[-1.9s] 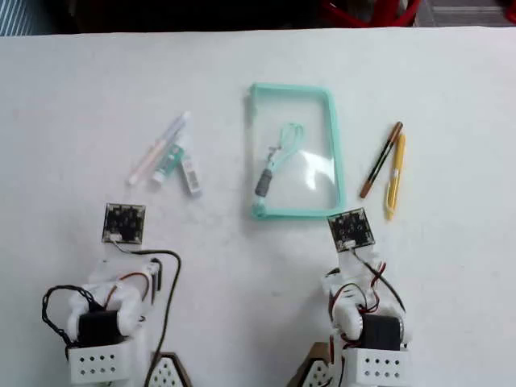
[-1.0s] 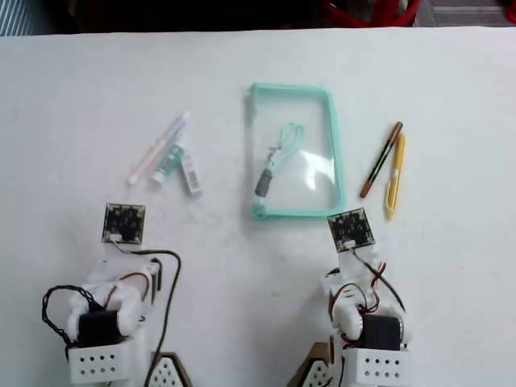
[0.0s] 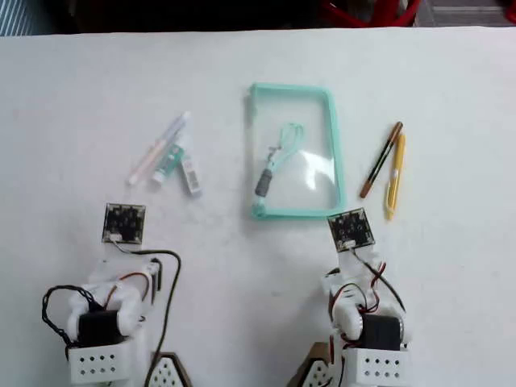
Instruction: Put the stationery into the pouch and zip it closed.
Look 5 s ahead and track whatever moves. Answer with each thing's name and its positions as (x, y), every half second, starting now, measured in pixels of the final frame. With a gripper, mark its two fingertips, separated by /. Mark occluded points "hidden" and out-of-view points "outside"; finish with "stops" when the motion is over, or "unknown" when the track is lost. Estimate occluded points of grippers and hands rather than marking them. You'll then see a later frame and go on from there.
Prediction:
left gripper: (132, 245)/(145, 247) (132, 245)/(145, 247) (132, 245)/(145, 247) (132, 245)/(145, 247) (132, 245)/(145, 247) (132, 245)/(145, 247) (134, 245)/(147, 246) (136, 242)/(149, 244) (156, 206)/(176, 210) (168, 176)/(191, 182) (147, 168)/(170, 169)
right gripper: (343, 249)/(351, 248) (343, 249)/(351, 248) (343, 249)/(351, 248) (343, 249)/(351, 248) (343, 249)/(351, 248) (343, 249)/(351, 248) (343, 249)/(351, 248) (343, 249)/(351, 248) (341, 228)/(347, 226) (334, 203)/(340, 201) (294, 190)/(301, 187)

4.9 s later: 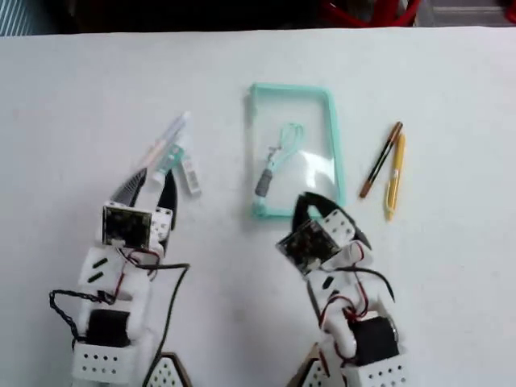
clear pouch with teal zipper: (296, 151) (296, 151) (296, 151) (296, 151) (296, 151) (299, 139) (319, 163) (289, 195) (292, 190) (306, 176) (316, 165)
left gripper: (147, 168)/(170, 168) (147, 170)/(171, 171) (153, 173)/(176, 176) (155, 174)/(179, 177) (159, 175)/(183, 178) (171, 177)/(194, 181) (202, 188)/(240, 216) (199, 194)/(242, 225) (219, 204)/(261, 238) (249, 216)/(287, 253) (271, 221)/(306, 257)
right gripper: (300, 195)/(306, 192) (269, 171)/(283, 166) (252, 175)/(276, 172) (252, 181)/(272, 179) (258, 181)/(270, 181) (267, 157)/(276, 156) (283, 117)/(292, 114) (269, 118)/(284, 111) (287, 99)/(302, 94) (315, 73)/(327, 69) (336, 52)/(346, 50)

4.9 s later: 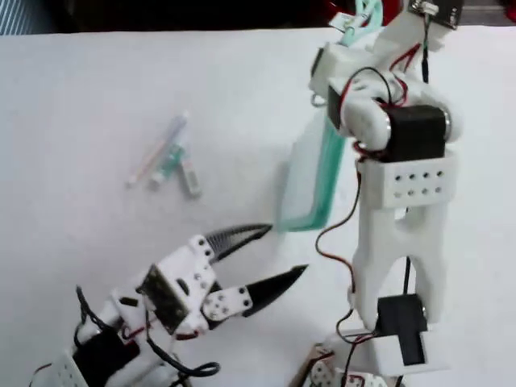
clear pouch with teal zipper: (317, 165) (314, 165) (314, 164) (316, 162) (315, 159) (315, 160) (319, 165) (313, 161) (297, 152) (302, 164) (303, 155)
left gripper: (272, 226)/(309, 264) (266, 201)/(296, 226) (292, 214)/(327, 254) (296, 194)/(329, 227) (290, 173)/(325, 196) (286, 165)/(323, 184) (288, 167)/(315, 181) (283, 167)/(298, 173) (258, 164)/(265, 173) (260, 179)/(268, 187) (272, 173)/(279, 180)
right gripper: (337, 52)/(347, 50) (331, 50)/(341, 48) (331, 49)/(341, 47) (339, 54)/(349, 52) (339, 57)/(350, 56) (352, 61)/(362, 61) (376, 65)/(386, 66) (389, 73)/(399, 74) (404, 85)/(414, 88) (387, 110)/(398, 113) (377, 95)/(388, 97)

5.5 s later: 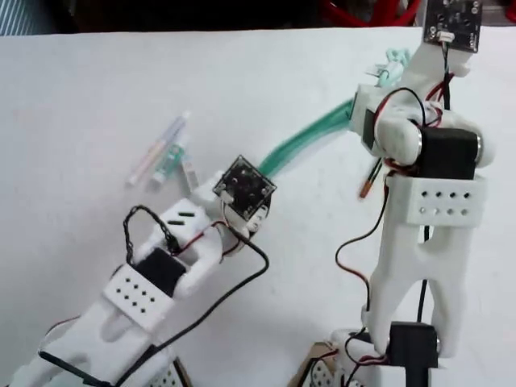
clear pouch with teal zipper: (294, 154) (293, 148) (297, 150) (299, 150) (296, 153) (291, 156) (281, 164) (261, 178) (250, 179) (251, 174) (257, 172)
white rectangular eraser: (190, 174) (190, 174) (190, 174) (190, 174) (190, 174) (190, 174) (190, 174) (190, 174) (190, 174) (192, 170) (194, 164)
left gripper: (263, 180)/(270, 187) (264, 181)/(273, 189) (267, 165)/(296, 181) (280, 155)/(303, 168) (277, 161)/(293, 171) (270, 170)/(280, 178) (263, 171)/(270, 178) (268, 169)/(275, 177) (274, 166)/(281, 173) (277, 163)/(283, 170) (285, 159)/(292, 167)
right gripper: (373, 94)/(384, 96) (356, 85)/(366, 86) (359, 83)/(369, 84) (360, 83)/(370, 84) (363, 93)/(373, 94) (366, 105)/(377, 107) (362, 129)/(373, 130) (354, 150)/(364, 150) (352, 142)/(363, 142) (359, 119)/(374, 121) (358, 116)/(382, 121)

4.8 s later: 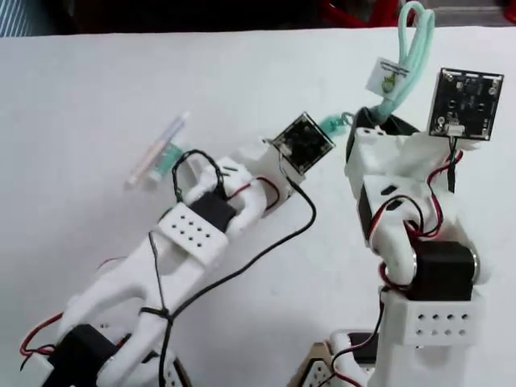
clear pouch with teal zipper: (252, 172) (264, 173) (272, 164) (276, 146) (279, 135) (282, 149) (284, 163) (282, 172) (261, 161) stops
yellow pen: hidden (396, 177) (396, 177) (396, 177) (396, 177) (396, 177) (396, 177) (397, 176) (402, 172) (464, 139) (387, 83)
left gripper: (280, 161)/(286, 168) (292, 156)/(301, 164) (285, 155)/(296, 163) (264, 157)/(280, 165) (249, 161)/(267, 168) (254, 169)/(272, 177) (260, 178)/(276, 186) (260, 184)/(275, 193) (236, 182)/(254, 193) stops
right gripper: (365, 108)/(386, 114) (347, 128)/(377, 130) (359, 139)/(392, 140) (391, 144)/(423, 148) (414, 149)/(445, 154) (404, 153)/(433, 157) (395, 156)/(420, 160) (389, 158)/(410, 162) (401, 156)/(410, 159) (466, 119)/(476, 123) (382, 60)/(402, 61)

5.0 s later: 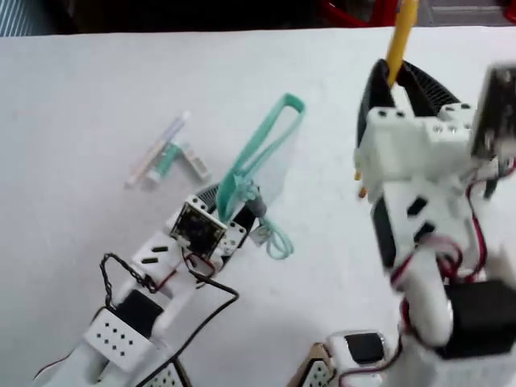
clear pouch with teal zipper: (262, 160) (262, 160) (256, 156) (251, 153) stops
yellow pen: (387, 83) (321, 60) (301, 57) (292, 45) (284, 51) hidden hidden hidden hidden hidden hidden
left gripper: (237, 182)/(255, 193) (237, 182)/(255, 193) (232, 178)/(252, 188) (229, 175)/(250, 184) stops
right gripper: (382, 60)/(402, 61) (319, 33)/(338, 34) (298, 35)/(315, 36) (288, 22)/(305, 22) (280, 31)/(297, 31) (296, 52)/(339, 52) (347, 92)/(395, 98) (375, 135)/(408, 146) (372, 151)/(399, 160) (377, 149)/(397, 156) (382, 147)/(393, 151)

